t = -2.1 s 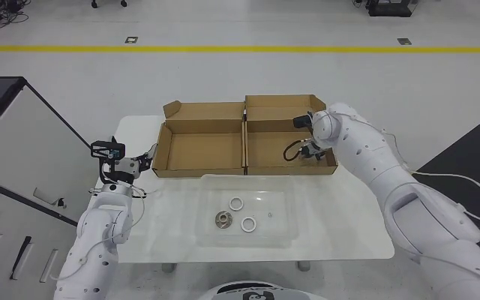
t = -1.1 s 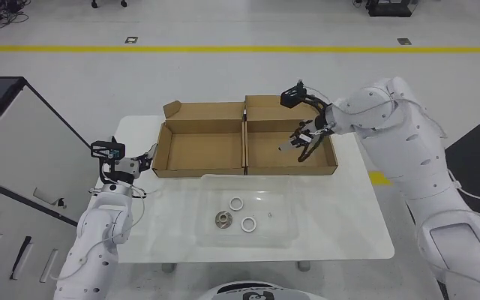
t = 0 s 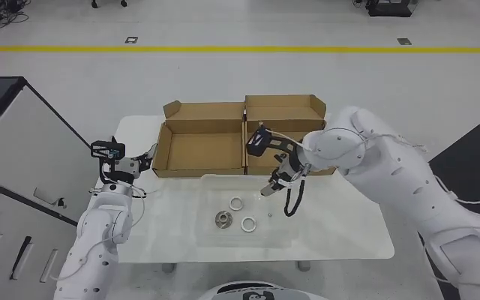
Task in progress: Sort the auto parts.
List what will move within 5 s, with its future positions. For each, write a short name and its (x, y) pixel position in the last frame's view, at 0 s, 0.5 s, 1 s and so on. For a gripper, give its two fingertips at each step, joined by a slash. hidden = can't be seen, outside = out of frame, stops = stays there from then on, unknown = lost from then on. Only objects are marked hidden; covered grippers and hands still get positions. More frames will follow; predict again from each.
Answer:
small silver bolt: (270, 214) hidden hidden hidden hidden hidden hidden hidden hidden (276, 184) (285, 169)
robot's right gripper: (262, 198)/(283, 161) (260, 222)/(276, 181) (262, 227)/(277, 195) (265, 225)/(275, 207) (267, 224)/(277, 208) (270, 222)/(277, 211) (273, 212)/(273, 212) (266, 208)/(266, 208) (267, 195)/(267, 195) (278, 189)/(278, 188) (285, 176)/(284, 176)

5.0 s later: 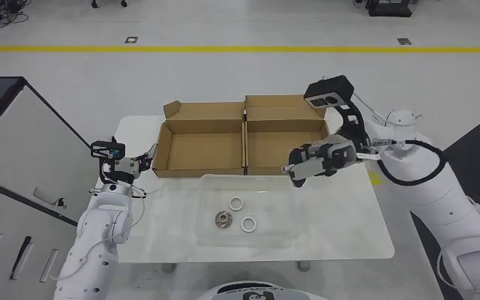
small silver bolt: (285, 169) (293, 178) (311, 171) (304, 148) (290, 139) (325, 125) (348, 120) (346, 129) (345, 135) (345, 135) (308, 135)
robot's right gripper: (285, 176)/(284, 176) (285, 178)/(284, 178) (311, 192)/(310, 192) (308, 159)/(307, 159) (274, 155)/(274, 155) (339, 135)/(338, 135) (301, 146)/(300, 147) (322, 151)/(321, 151) (339, 150)/(338, 150) (339, 149)/(338, 150) (306, 146)/(306, 146)

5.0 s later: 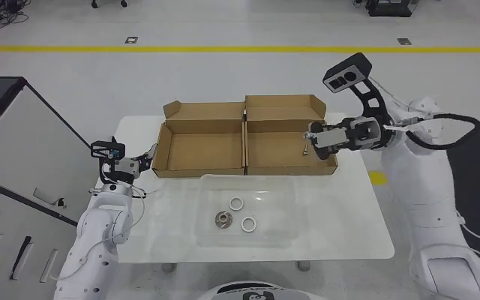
small silver bolt: (308, 135) (303, 131) (304, 136) (306, 140) hidden hidden hidden hidden (291, 153) stops
robot's right gripper: (306, 146)/(306, 146) (300, 132)/(300, 132) (311, 144)/(312, 144) (306, 141)/(306, 141) (305, 141)/(305, 141) (298, 141)/(298, 141) (295, 147)/(295, 147) (294, 152)/(294, 152) (287, 152)/(302, 151) (273, 140)/(310, 140) (261, 123)/(296, 124)

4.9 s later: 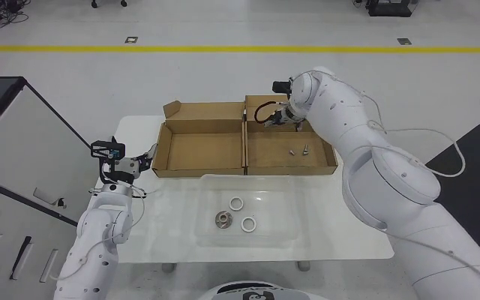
robot's left gripper: (109, 139)/(158, 145) (109, 139)/(158, 145) (109, 139)/(158, 145) (109, 139)/(158, 145) (109, 139)/(158, 145) (109, 139)/(158, 145) (109, 139)/(158, 145) (109, 139)/(158, 145) (112, 137)/(160, 144) (163, 131)/(204, 159) (203, 143)/(231, 185)
robot's right gripper: (263, 126)/(299, 126) (255, 115)/(286, 117) (254, 116)/(277, 116) (262, 128)/(276, 127) (283, 140)/(286, 140) (291, 143)/(290, 144) (291, 143)/(289, 144) (320, 144)/(302, 150) stops

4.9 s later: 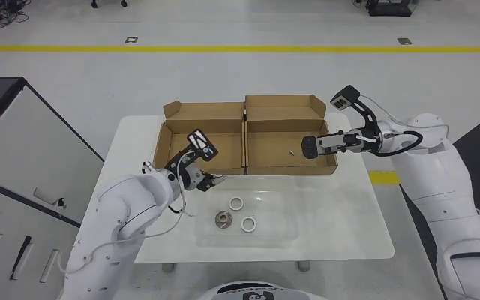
robot's left gripper: (195, 141)/(226, 181) (232, 157)/(248, 205) (248, 174)/(259, 223) (248, 174)/(259, 224) (253, 185)/(258, 233) (250, 191)/(253, 235) (249, 203)/(250, 231) (249, 209)/(249, 231) (248, 213)/(249, 230) (247, 211)/(248, 227) (247, 209)/(248, 226)

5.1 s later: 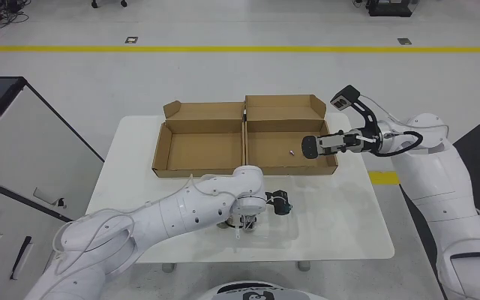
white plastic ring: (248, 224) (252, 219) (256, 214) (260, 208) (259, 198) (257, 187) (247, 171) (235, 153) (204, 121) (179, 108) (184, 115)
robot's left gripper: (247, 210)/(247, 227) (247, 210)/(248, 228) (251, 214)/(251, 214) (259, 201)/(259, 201) (259, 200)/(259, 200) (258, 181)/(258, 182) (252, 158)/(252, 158) (252, 155)/(252, 156) (212, 105)/(211, 106) (199, 98)/(199, 99) (212, 109)/(212, 109)

